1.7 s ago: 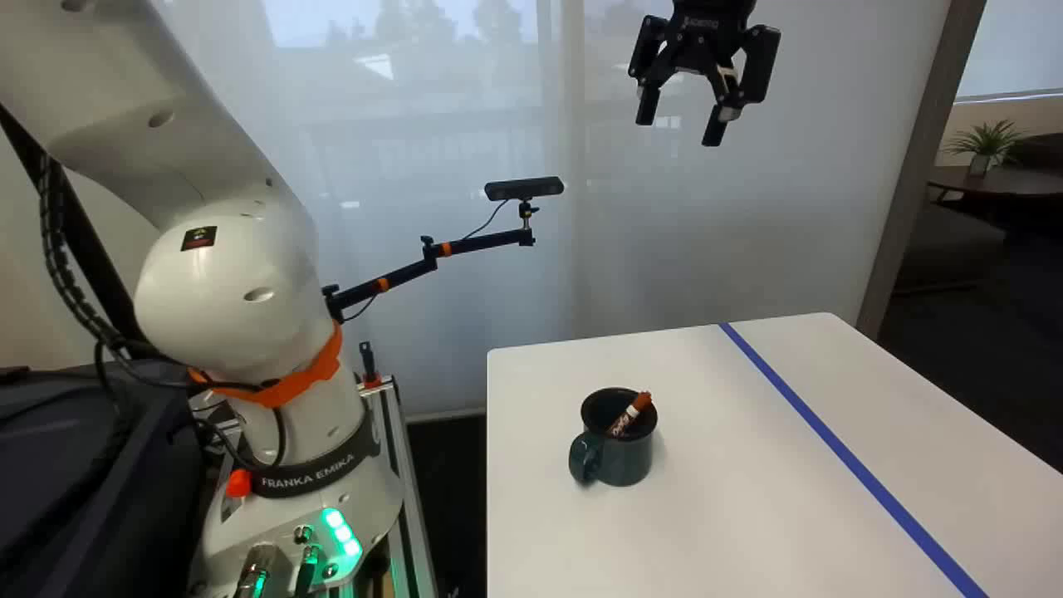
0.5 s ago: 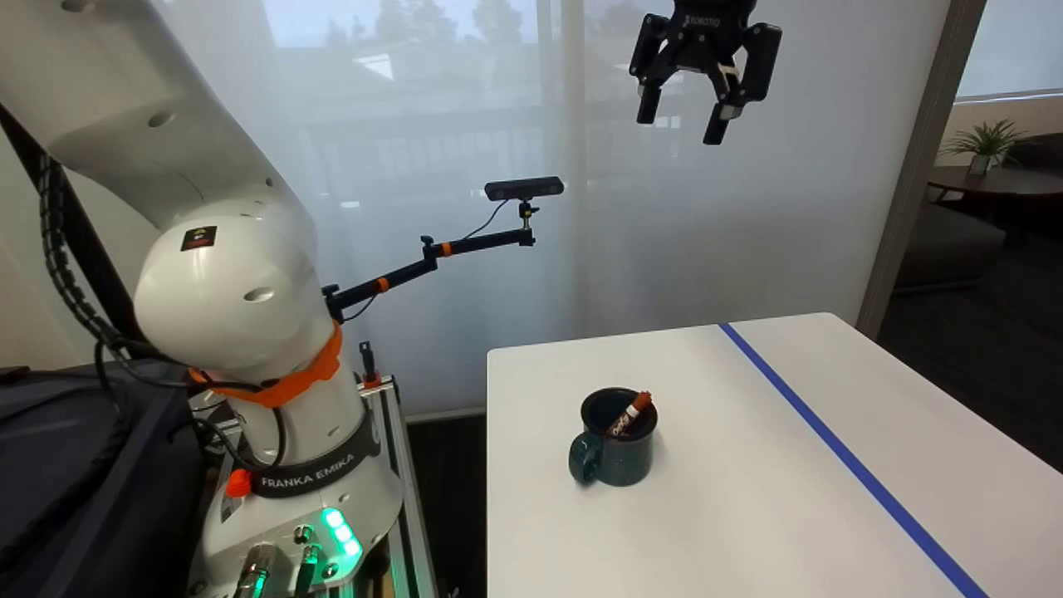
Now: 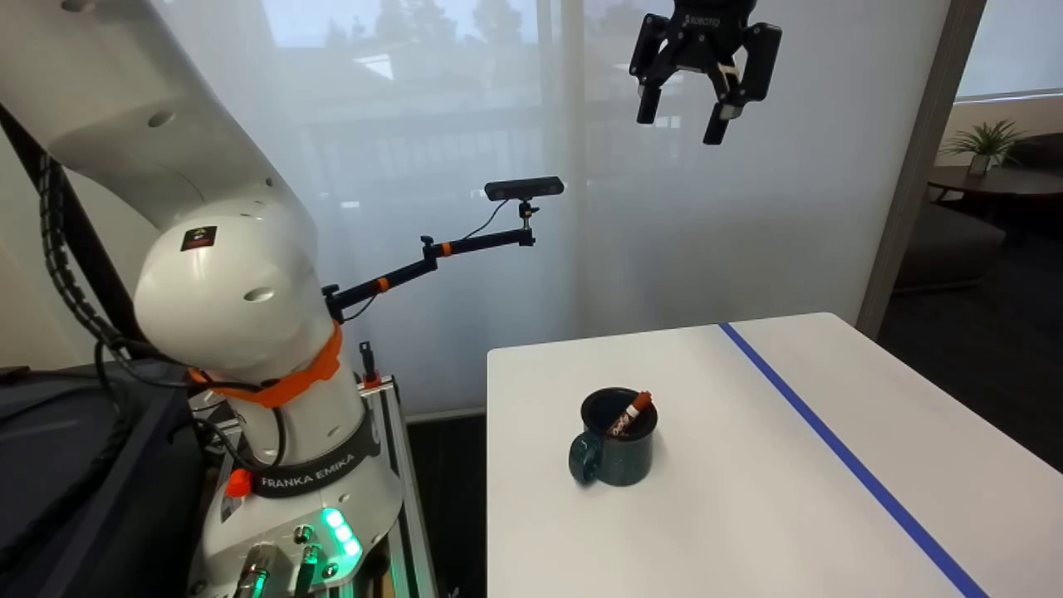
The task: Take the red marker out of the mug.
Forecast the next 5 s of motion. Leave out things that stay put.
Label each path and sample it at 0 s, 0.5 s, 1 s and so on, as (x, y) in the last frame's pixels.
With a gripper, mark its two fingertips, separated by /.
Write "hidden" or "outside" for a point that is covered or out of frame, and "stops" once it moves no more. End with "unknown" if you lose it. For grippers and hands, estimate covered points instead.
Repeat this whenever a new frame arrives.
gripper: (712, 144)/(649, 126) (709, 164)/(651, 145) (673, 218)/(630, 197) (637, 255)/(604, 233) (623, 293)/(593, 267) (640, 330)/(607, 297) (655, 357)/(620, 323) (654, 378)/(620, 342) (648, 396)/(615, 358) (644, 409)/(619, 377) (640, 410)/(624, 388)

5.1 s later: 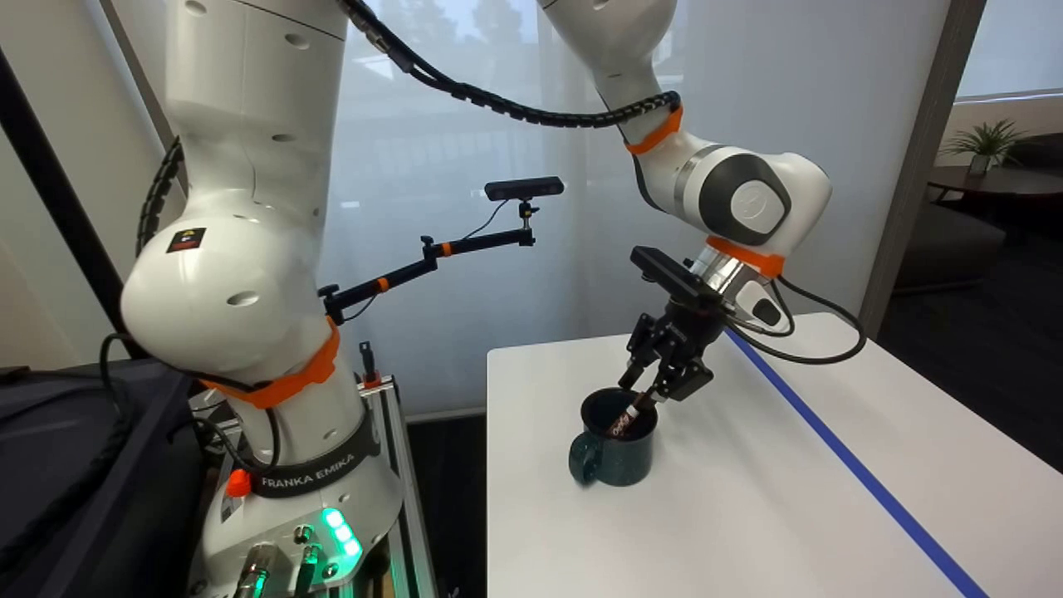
red Expo marker: (621, 424) (621, 423) (622, 422) (625, 410) (638, 392) (677, 430) (711, 478) (727, 507) (743, 536) (761, 566) (776, 591)
gripper: (641, 411)/(624, 389) (641, 416)/(628, 397) (637, 412)/(631, 404) (640, 399)/(634, 391) (655, 376)/(648, 367) (698, 415)/(691, 403) (734, 466)/(726, 452) (749, 507)/(740, 492) (766, 538)/(756, 523) (792, 560)/(777, 539) (821, 564)/(777, 504)

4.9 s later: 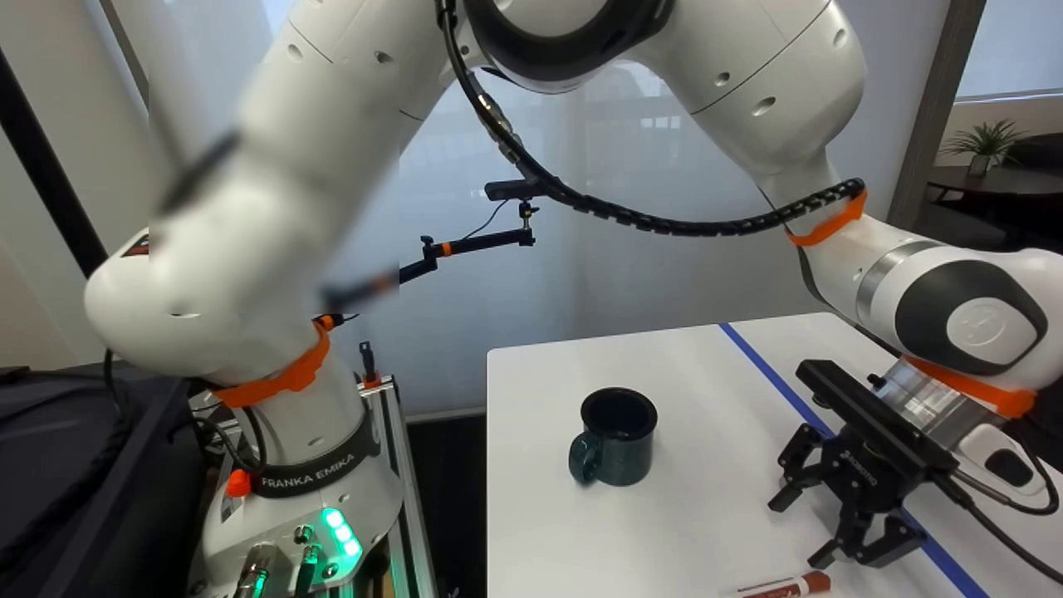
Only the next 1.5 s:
gripper: (813, 566)/(776, 515) (828, 511)/(776, 448) (755, 364)/(723, 330) (748, 365)/(717, 331)

